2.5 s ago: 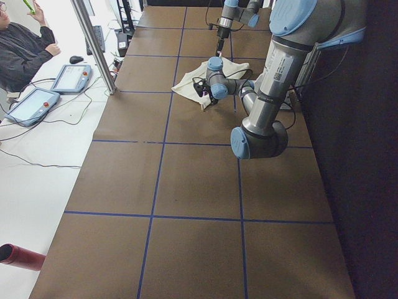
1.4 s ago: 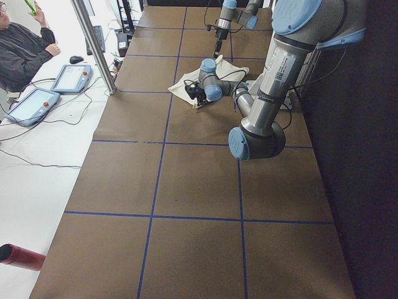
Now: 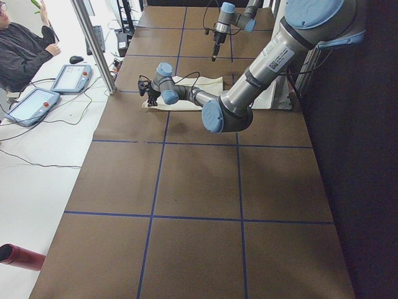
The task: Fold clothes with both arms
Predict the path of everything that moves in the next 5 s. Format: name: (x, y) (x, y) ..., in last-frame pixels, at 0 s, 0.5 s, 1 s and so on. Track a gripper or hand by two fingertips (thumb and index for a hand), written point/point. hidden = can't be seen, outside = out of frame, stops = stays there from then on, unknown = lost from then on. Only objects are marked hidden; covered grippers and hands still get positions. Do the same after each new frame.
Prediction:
green-handled reacher stick: (35, 2) (37, 3) (40, 3) (38, 6) (37, 8) stops
hand on the left: (37, 11)/(41, 1) (40, 11)/(44, 2) (43, 11)/(46, 2) (41, 13)/(41, 4) (39, 14)/(38, 6) (38, 15)/(36, 7) (36, 15)/(33, 8) (36, 16)/(33, 9) (35, 16)/(32, 9) (34, 15)/(34, 8) (35, 14)/(36, 8)
robot's left gripper: (150, 106)/(149, 104) (149, 112)/(148, 101) (164, 99)/(163, 86) (170, 95)/(170, 83) (171, 95)/(170, 83) (171, 95)/(170, 82) (171, 95)/(170, 82) (171, 95)/(171, 82) (172, 94)/(171, 82) (172, 94)/(172, 81) (186, 98)/(184, 85)
robot's right gripper: (213, 62)/(213, 60) (208, 69)/(208, 65) (203, 77)/(204, 71) (206, 83)/(205, 74) (211, 84)/(210, 75) (214, 85)/(212, 75) (215, 84)/(213, 75) (215, 83)/(214, 73) (214, 79)/(212, 69) (211, 71)/(210, 60) (209, 70)/(207, 61)

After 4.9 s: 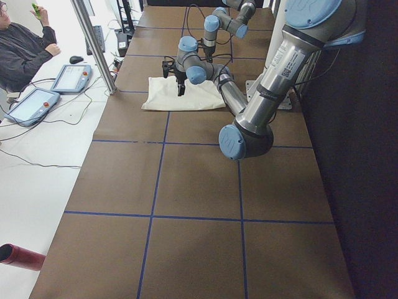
green-handled reacher stick: (35, 8) (39, 16) (42, 24) (39, 25) (36, 25) (34, 27) (32, 30) (30, 32) (29, 42) stops
hand on the left: (34, 14)/(35, 7) (39, 17)/(39, 11) (45, 21)/(43, 15) (47, 24)/(50, 20) (49, 27)/(56, 26) (48, 30)/(54, 31) (46, 34)/(50, 36) (45, 37)/(47, 41) (41, 52)/(36, 59) (38, 53)/(33, 60) (37, 53)/(32, 60)
robot's left gripper: (179, 96)/(178, 83) (215, 101)/(209, 90) (228, 106)/(223, 97) (225, 107)/(221, 99) (224, 107)/(220, 101) (223, 105)/(222, 105) (224, 102)/(224, 102) stops
robot's right gripper: (209, 70)/(207, 61) (209, 71)/(207, 64) (209, 71)/(207, 64) (208, 71)/(206, 64) (208, 71)/(206, 64) (208, 71)/(207, 64) (214, 76)/(216, 70) (217, 82)/(222, 76) (218, 84)/(224, 78) stops

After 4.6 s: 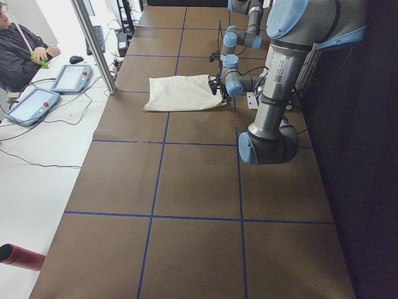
cream shirt: (185, 93) (185, 93) (185, 93) (185, 93) (185, 93) (185, 93) (185, 93) (194, 93) (201, 92) (198, 93) (189, 95)
green-handled reacher stick: (27, 41) (27, 41) (27, 41) (27, 41) (27, 40) (27, 39) (27, 39) (36, 44) (43, 48) (41, 50) (39, 48)
hand on the left: (37, 53)/(32, 60) (37, 53)/(32, 60) (37, 53)/(32, 60) (36, 54)/(32, 60) (36, 54)/(31, 60) (33, 51)/(29, 56) (30, 49)/(26, 52) (31, 50)/(25, 53) stops
robot's left gripper: (223, 102)/(223, 102) (223, 102)/(223, 102) (223, 103)/(223, 102) (223, 103)/(223, 102) (223, 103)/(223, 102) (223, 103)/(223, 102) (223, 103)/(223, 103) (227, 98)/(227, 98) (242, 92)/(242, 92) (229, 86)/(229, 85) (193, 89)/(193, 89)
robot's right gripper: (218, 86)/(224, 79) (218, 87)/(224, 80) (218, 86)/(224, 79) (218, 86)/(224, 79) (219, 86)/(224, 80) (221, 85)/(223, 83) (222, 84)/(222, 84) (226, 80)/(226, 80) (234, 77)/(235, 76) (218, 73)/(218, 73) (188, 77)/(188, 77)

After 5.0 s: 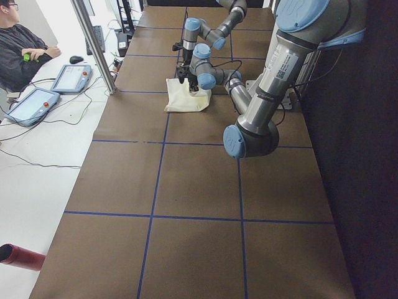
green-handled reacher stick: (39, 48) (40, 45) (41, 42) (41, 40) (39, 38) (39, 39) (39, 40) (39, 42) (39, 46) (39, 43) (39, 38)
hand on the left: (30, 50)/(22, 54) (30, 50)/(22, 53) (30, 49)/(22, 53) (29, 48)/(21, 53) (25, 48)/(17, 54) stops
robot's left gripper: (190, 91)/(190, 90) (174, 99)/(174, 99) (163, 103)/(161, 95) (167, 105)/(163, 91) (186, 94)/(184, 87) (188, 98)/(188, 98) (191, 102)/(191, 102) (194, 106)/(194, 106) (193, 106)/(193, 106) (185, 103)/(183, 99) (168, 112)/(165, 97)
robot's right gripper: (186, 78)/(186, 78) (171, 83)/(172, 83) (164, 79)/(169, 76) (159, 71)/(165, 67) (157, 56)/(162, 51) (157, 51)/(162, 46) (157, 50)/(162, 46) (157, 50)/(162, 46) (157, 50)/(162, 46) (157, 50)/(162, 46) (158, 43)/(163, 39)

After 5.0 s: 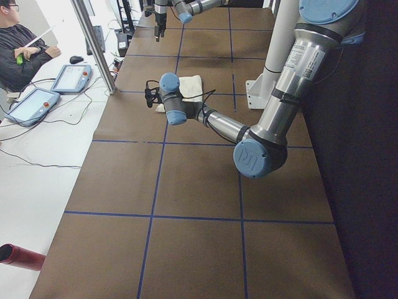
green-handled reacher stick: (39, 37) (39, 38) (39, 39) (40, 39) (40, 39) (40, 39) (40, 38) (40, 38) (37, 38) (29, 37) (21, 37)
hand on the left: (23, 49)/(15, 55) (23, 48)/(14, 55) (22, 48)/(14, 54) (22, 48)/(14, 54) (22, 48)/(14, 54) (22, 48)/(14, 54) (23, 48)/(14, 55) (23, 49)/(14, 55) (24, 49)/(16, 55) (25, 48)/(20, 55) (27, 48)/(25, 54)
robot's left gripper: (167, 114)/(164, 99) (145, 159)/(148, 141) (130, 205)/(144, 188) (137, 219)/(154, 203) (151, 218)/(165, 199) (169, 223)/(178, 202) (169, 226)/(178, 205) (169, 225)/(178, 204) (170, 227)/(177, 205) stops
robot's right gripper: (158, 42)/(163, 38) (164, 28)/(166, 22) (179, 17)/(180, 11) (186, 15)/(187, 9) (193, 15)/(193, 10) (198, 9)/(200, 5) (199, 6)/(200, 2) (199, 2)/outside stops

